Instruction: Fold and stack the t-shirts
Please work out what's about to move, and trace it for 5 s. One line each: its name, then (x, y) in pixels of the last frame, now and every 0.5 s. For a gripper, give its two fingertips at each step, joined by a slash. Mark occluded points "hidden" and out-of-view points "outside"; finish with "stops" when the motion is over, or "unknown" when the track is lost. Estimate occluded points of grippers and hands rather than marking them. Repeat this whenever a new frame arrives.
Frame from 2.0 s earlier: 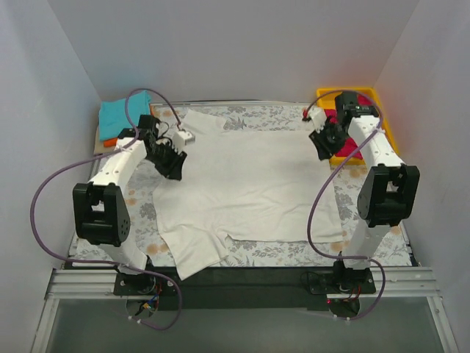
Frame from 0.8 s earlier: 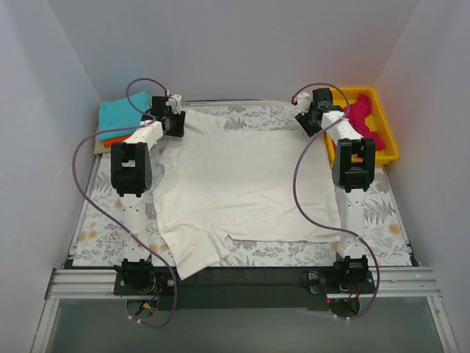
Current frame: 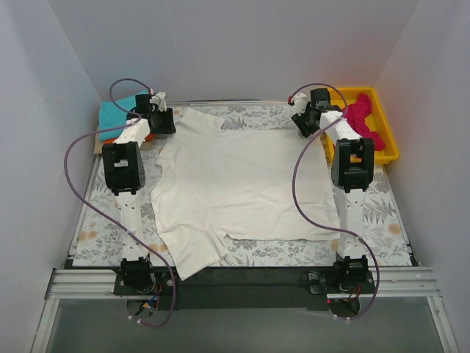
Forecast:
robot's left gripper: (167, 130)/(176, 131) (170, 132)/(179, 132) (170, 132)/(180, 132) (172, 127)/(182, 127) (178, 132)/(182, 132) (177, 125)/(179, 125) (174, 126)/(176, 126) (174, 126)/(176, 126) (174, 126)/(176, 126) (175, 123)/(177, 123) (170, 124)/(172, 124)
robot's right gripper: (302, 135)/(310, 128) (303, 132)/(312, 127) (306, 132)/(308, 131) (306, 132)/(308, 131) (306, 132)/(308, 131) (308, 132)/(310, 131) (311, 126)/(318, 121) (305, 133)/(315, 129) (307, 131)/(309, 131) (310, 128)/(312, 128) (310, 127)/(311, 126)

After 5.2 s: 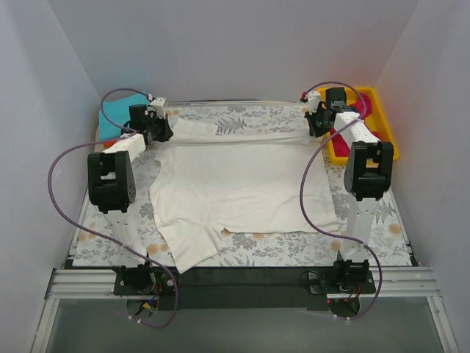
robot's left gripper: (171, 133)/(173, 133) (170, 145)/(171, 145) (159, 125)/(169, 128) (178, 134)/(187, 136) (180, 135)/(190, 137) (182, 136)/(191, 138) (194, 135)/(197, 136) (193, 135)/(194, 136) (190, 172)/(191, 173) (187, 178)/(191, 182) (182, 161)/(187, 162)
robot's right gripper: (310, 134)/(312, 133) (312, 148)/(314, 147) (314, 133)/(323, 125) (310, 145)/(318, 138) (311, 148)/(318, 142) (314, 148)/(321, 142) (315, 151)/(321, 145) (321, 150)/(322, 149) (324, 162)/(325, 161) (321, 165)/(325, 160) (311, 157)/(314, 155)

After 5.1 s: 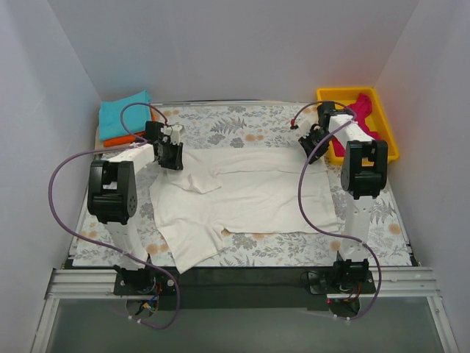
white t-shirt: (238, 198) (239, 199) (239, 199) (239, 199) (239, 199) (239, 199) (236, 186) stops
robot's left gripper: (179, 167)/(183, 168) (166, 166)/(173, 167) (165, 144)/(173, 144) (167, 157)/(169, 157) (161, 153)/(167, 153) (168, 148)/(174, 148) (162, 140)/(166, 140) (168, 134)/(176, 134) (190, 147)/(198, 150) (182, 168)/(186, 170) (173, 180)/(181, 184)
robot's right gripper: (309, 163)/(311, 161) (312, 165)/(314, 163) (307, 151)/(310, 149) (307, 153)/(310, 151) (307, 156)/(311, 153) (311, 152)/(314, 150) (309, 148)/(313, 146) (302, 145)/(313, 136) (307, 172)/(315, 165) (308, 177)/(316, 170) (309, 177)/(317, 170)

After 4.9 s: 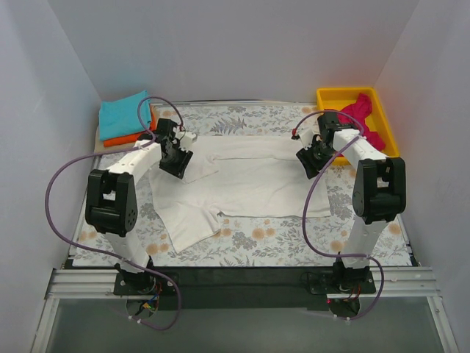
white t-shirt: (236, 182) (236, 182) (236, 182) (236, 182) (236, 182) (236, 182) (236, 182) (236, 183) (235, 184) (235, 183) (236, 173)
robot's left gripper: (175, 174)/(182, 178) (172, 192)/(179, 199) (162, 218)/(169, 228) (157, 211)/(164, 221) (159, 206)/(166, 215) (157, 208)/(164, 216) (158, 205)/(165, 214) (160, 216)/(165, 223) (159, 223)/(160, 225) (153, 207)/(154, 209) (159, 176)/(161, 177)
robot's right gripper: (309, 177)/(317, 170) (317, 187)/(324, 177) (326, 222)/(330, 211) (327, 217)/(330, 210) (323, 205)/(326, 196) (325, 224)/(328, 214) (324, 221)/(327, 212) (326, 215)/(327, 214) (328, 215)/(329, 213) (331, 206)/(331, 204) (327, 183)/(328, 182)

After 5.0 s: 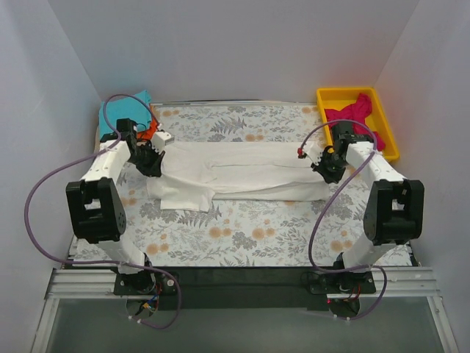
robot's left gripper: (160, 174)/(161, 176) (164, 169)/(166, 170) (164, 165)/(168, 168) (171, 188)/(176, 193) (170, 197)/(178, 201) (171, 200)/(173, 201) (179, 153)/(181, 154) (185, 144)/(187, 144) (180, 143)/(182, 144) (189, 141)/(198, 145) (209, 151)/(215, 154)
robot's right gripper: (327, 182)/(327, 181) (321, 172)/(322, 171) (320, 175)/(324, 167) (319, 168)/(326, 157) (316, 180)/(323, 171) (317, 180)/(324, 170) (316, 181)/(324, 171) (316, 179)/(323, 170) (316, 180)/(323, 170) (316, 182)/(323, 172) (316, 187)/(323, 179)

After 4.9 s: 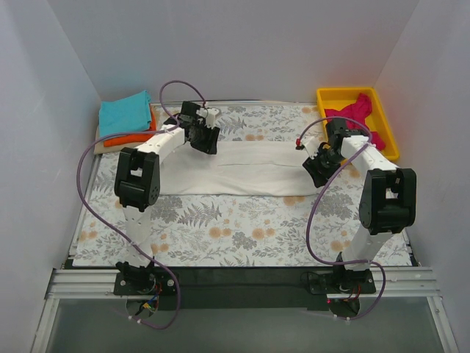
white t-shirt: (236, 168) (236, 168) (238, 170) (239, 172) (243, 174) (248, 177) (252, 178) (242, 176) (236, 175) stops
robot's left gripper: (208, 149)/(216, 153) (213, 155)/(214, 155) (195, 154)/(205, 155) (181, 170)/(190, 171) (180, 165)/(189, 165) (189, 139)/(199, 140) (196, 162)/(202, 162) (207, 132)/(213, 133) (204, 126)/(215, 130) (209, 214)/(213, 228) (216, 239)/(217, 255)
robot's right gripper: (316, 186)/(323, 178) (317, 189)/(324, 181) (317, 188)/(324, 180) (317, 193)/(319, 189) (314, 236)/(314, 230) (299, 198)/(301, 191) (304, 208)/(306, 204) (260, 232)/(261, 226) (260, 228)/(259, 210) (270, 238)/(268, 224) (268, 246)/(265, 232)

